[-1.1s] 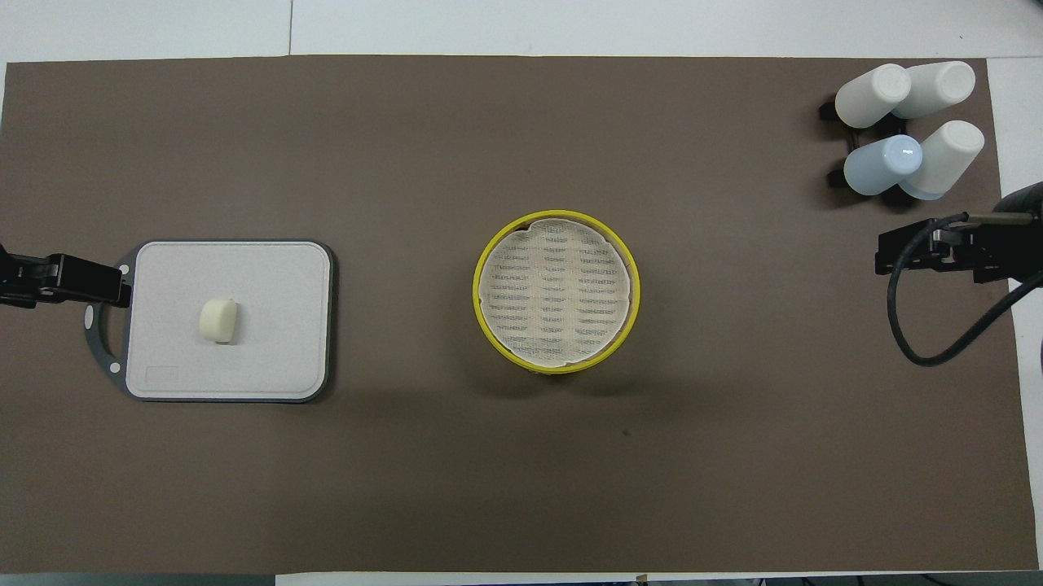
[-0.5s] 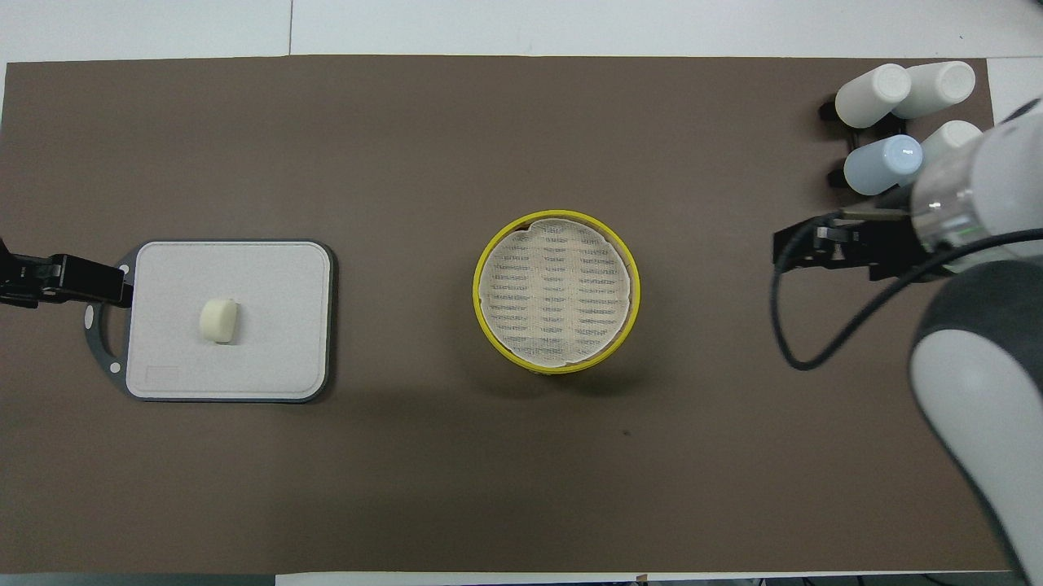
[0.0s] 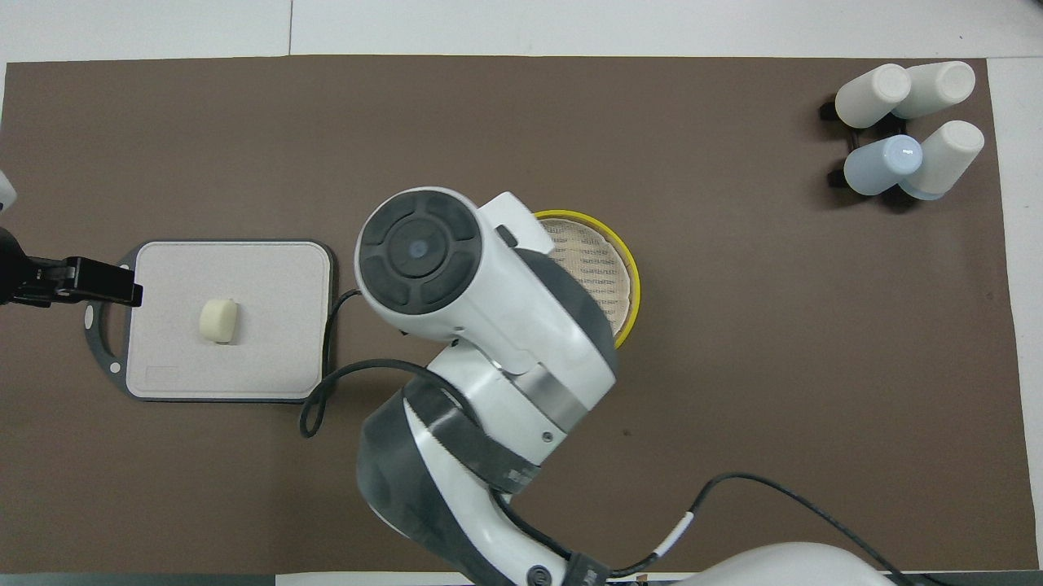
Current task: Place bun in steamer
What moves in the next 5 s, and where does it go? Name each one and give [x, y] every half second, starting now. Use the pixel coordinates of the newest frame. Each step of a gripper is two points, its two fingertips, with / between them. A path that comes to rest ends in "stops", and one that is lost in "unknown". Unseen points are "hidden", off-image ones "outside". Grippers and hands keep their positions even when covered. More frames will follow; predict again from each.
small white bun: [218, 321] [218, 321] [218, 321] [219, 320] [252, 306] [408, 256] hidden hidden [546, 295] [546, 295] hidden
yellow-rimmed steamer lid: [556, 291] [556, 291] [557, 291] [594, 279] [736, 244] [891, 253] [900, 258] [888, 263] [878, 262] [768, 265] [557, 269]
robot's left gripper: [131, 294]/[44, 296] [201, 326]/[136, 320] [242, 327]/[186, 315] [237, 322]/[203, 314] [236, 305]/[214, 303] [402, 235]/[376, 241] [562, 288]/[538, 291] [560, 290]/[530, 294] [535, 269]/[474, 281] [330, 248]/[255, 264] [156, 271]/[73, 278]
robot's right gripper: [509, 309]/[434, 304] [505, 285]/[440, 285] [505, 304]/[456, 305] [487, 304]/[480, 304] [660, 256]/[653, 258] [829, 274]/[822, 276] [816, 289]/[809, 292] [814, 291]/[806, 293] [801, 287]/[793, 290] [580, 288]/[572, 289] [481, 285]/[474, 286]

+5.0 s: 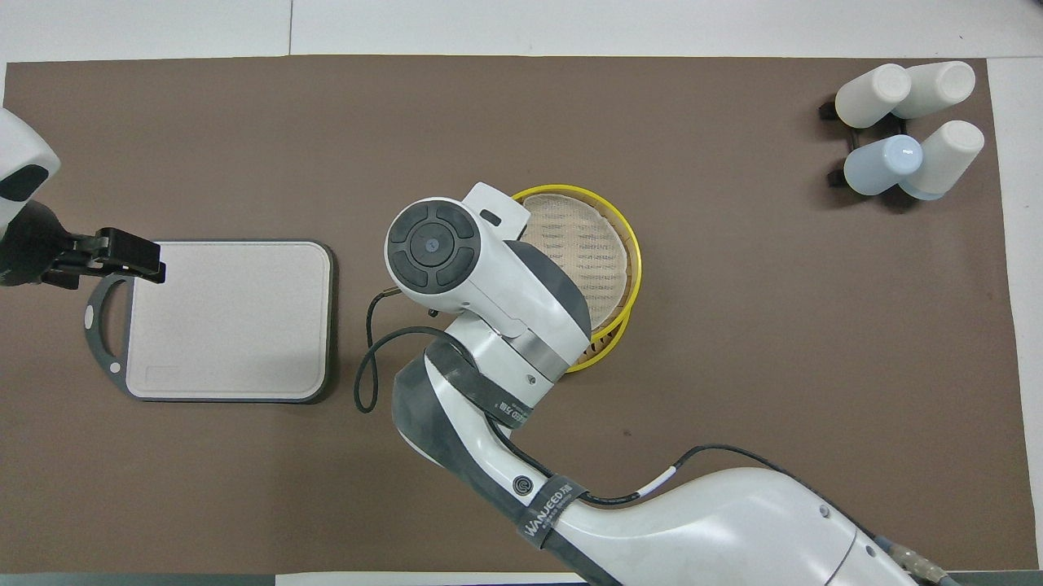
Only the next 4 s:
yellow-rimmed steamer lid: [557, 269] [570, 279] [561, 282] [557, 291] stops
robot's left gripper: [156, 271]/[73, 278] [132, 301]/[45, 302] [123, 310]/[34, 309] [113, 306]/[23, 306] stops
robot's right gripper: [481, 285]/[474, 286] [492, 297]/[486, 298] [482, 295]/[475, 296] [483, 302]/[476, 302] [489, 302]/[464, 304] [586, 242]/[511, 239] [856, 269]/[761, 268] [912, 263]/[819, 261] [947, 258]/[852, 253]

